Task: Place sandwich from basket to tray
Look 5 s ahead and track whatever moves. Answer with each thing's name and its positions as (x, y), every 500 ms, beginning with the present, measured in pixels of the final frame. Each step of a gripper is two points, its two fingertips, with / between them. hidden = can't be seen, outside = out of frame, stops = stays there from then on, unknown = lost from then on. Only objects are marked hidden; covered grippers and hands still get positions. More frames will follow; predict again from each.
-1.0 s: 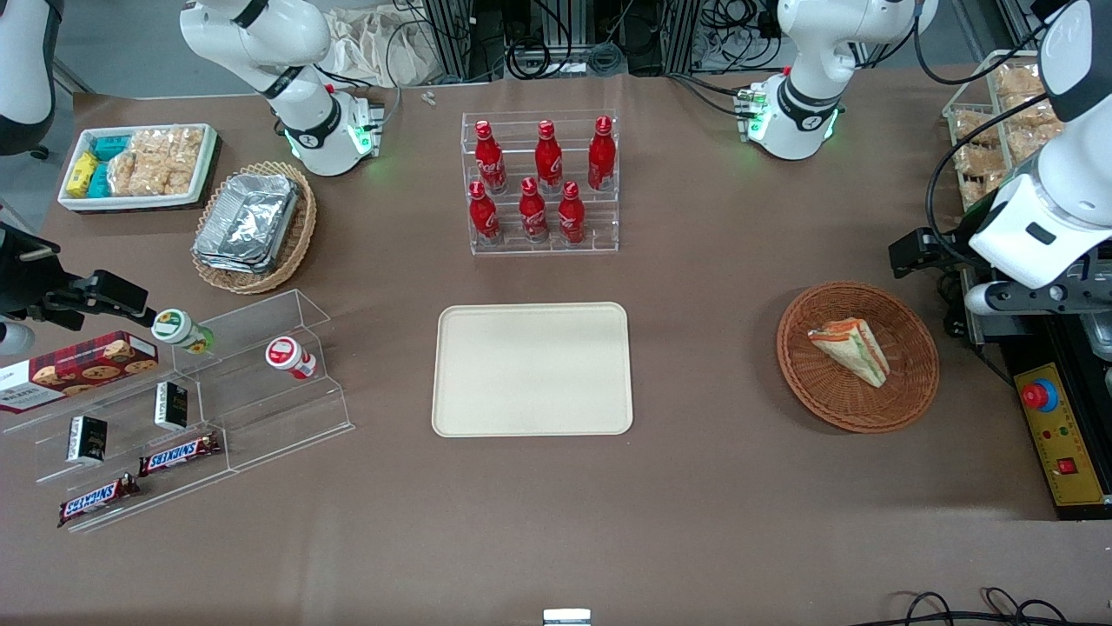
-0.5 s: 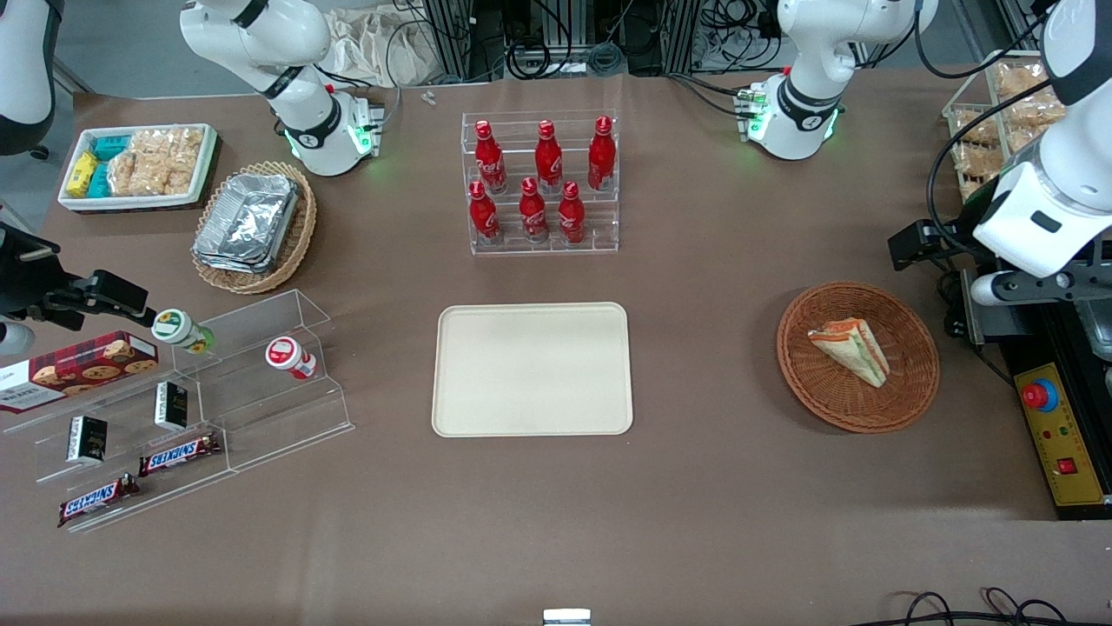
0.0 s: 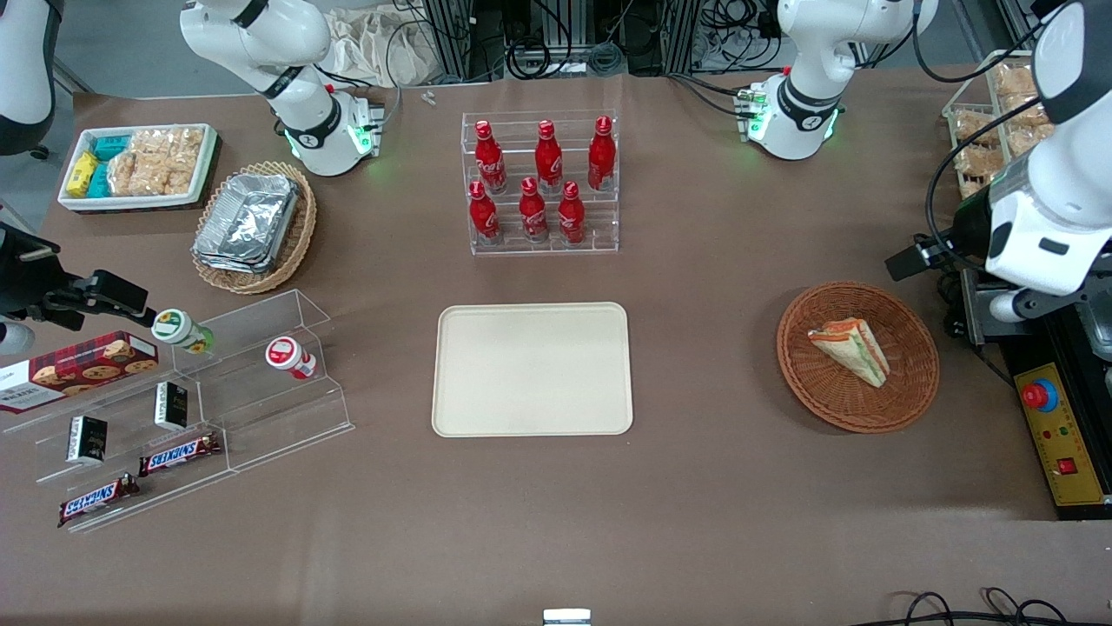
triangular sandwich: (851, 349) (851, 349) (851, 349) (851, 349) (851, 349) (851, 349) (864, 339) (793, 315) (686, 324) (623, 346) (606, 358)
gripper: (894, 279)/(956, 252) (872, 325)/(921, 293) (854, 342)/(892, 310) (846, 342)/(879, 310) (835, 349)/(867, 318) (836, 349)/(857, 329) (852, 336)/(861, 328) (785, 297)/(795, 294) (673, 296)/(683, 296) (610, 328)/(619, 329) (593, 346)/(602, 347)

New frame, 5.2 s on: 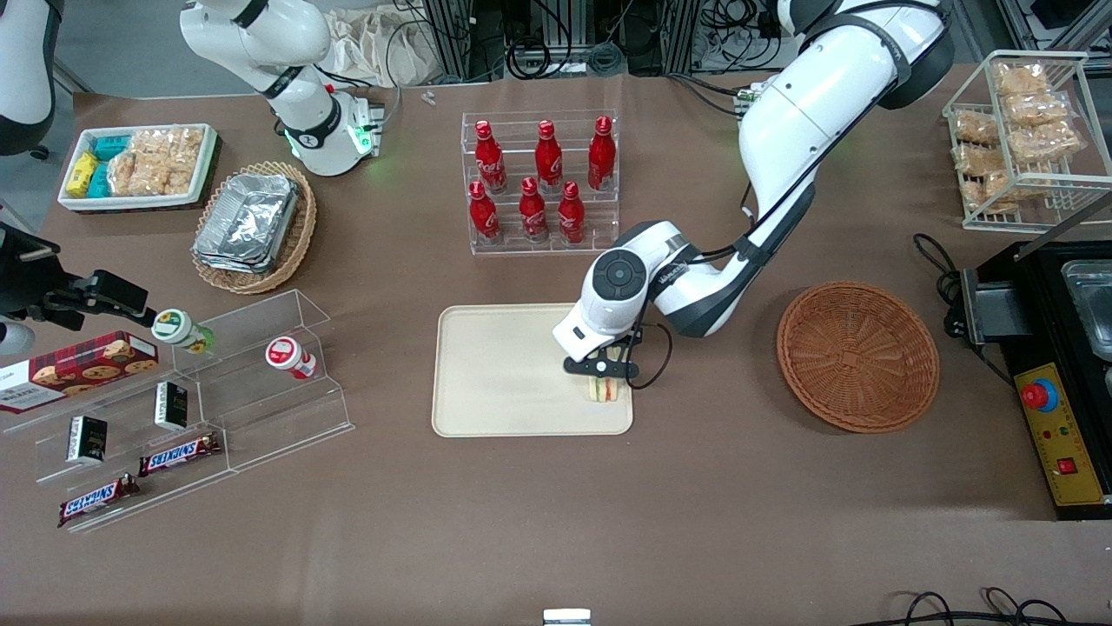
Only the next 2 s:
gripper: (588, 346)/(606, 348) (578, 348)/(624, 351) (646, 336)/(705, 332) (769, 300)/(834, 296) (875, 265)/(944, 259)

